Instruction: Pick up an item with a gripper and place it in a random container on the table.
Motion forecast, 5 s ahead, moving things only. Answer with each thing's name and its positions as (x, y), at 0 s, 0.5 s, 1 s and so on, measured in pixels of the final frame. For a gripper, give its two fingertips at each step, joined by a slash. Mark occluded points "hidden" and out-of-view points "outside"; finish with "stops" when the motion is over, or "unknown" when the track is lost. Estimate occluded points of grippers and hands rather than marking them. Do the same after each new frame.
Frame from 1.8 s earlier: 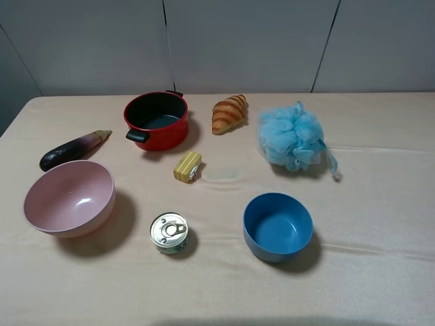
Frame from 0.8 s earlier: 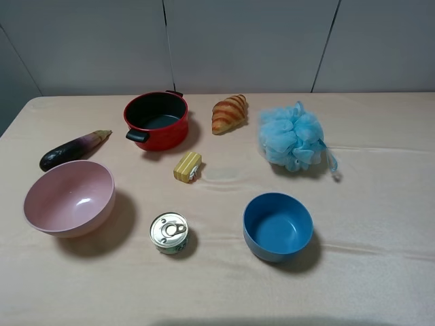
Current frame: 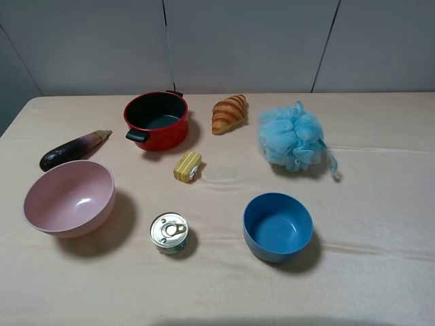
black robot gripper: outside outside outside (43, 103)/(14, 70) (98, 77)/(81, 47) (180, 77)/(171, 48) (256, 85)/(252, 58) (299, 107)/(296, 82) (302, 126)/(299, 100) (300, 138)/(297, 112) (298, 151)/(296, 122)

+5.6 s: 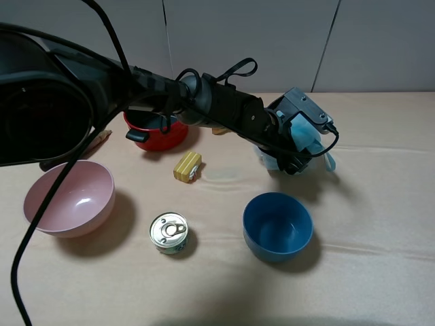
blue mesh bath sponge: (290, 141) (291, 142) (292, 142) (293, 142) (295, 139) (297, 123) (280, 101) (237, 89) (173, 95) (117, 119) (69, 156)
black robot gripper: (296, 167)/(294, 133) (295, 165)/(293, 137) (294, 160)/(293, 142) (294, 155)/(293, 145) (297, 151)/(296, 141) (301, 134)/(299, 125) (287, 114)/(286, 103) (244, 102)/(241, 89) (179, 108)/(175, 94) (126, 132)/(122, 118) (85, 164)/(83, 151)

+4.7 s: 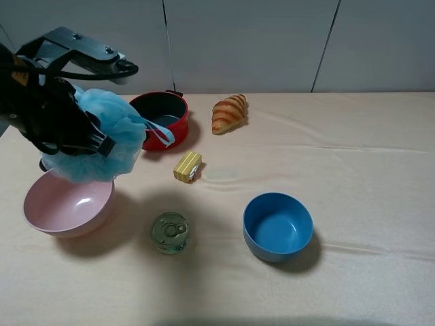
blue mesh bath sponge: (94, 135) (61, 166) (54, 181) (59, 185) (63, 188) (65, 190) (64, 192) stops
black robot gripper: (105, 146)/(102, 132) (79, 173)/(77, 161) (71, 188)/(70, 176) (73, 192)/(72, 181) (75, 195)/(74, 184) (78, 197)/(75, 185) (81, 200)/(77, 183) (87, 202)/(83, 181) (93, 202)/(89, 180) (91, 191)/(85, 169) (74, 176)/(73, 155)

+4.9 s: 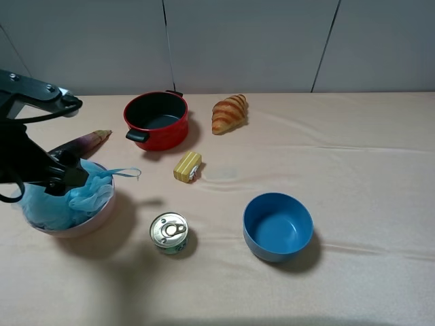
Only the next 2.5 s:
black robot gripper: (87, 178)/(78, 158) (35, 170)/(55, 145) (3, 172)/(21, 154) outside outside outside

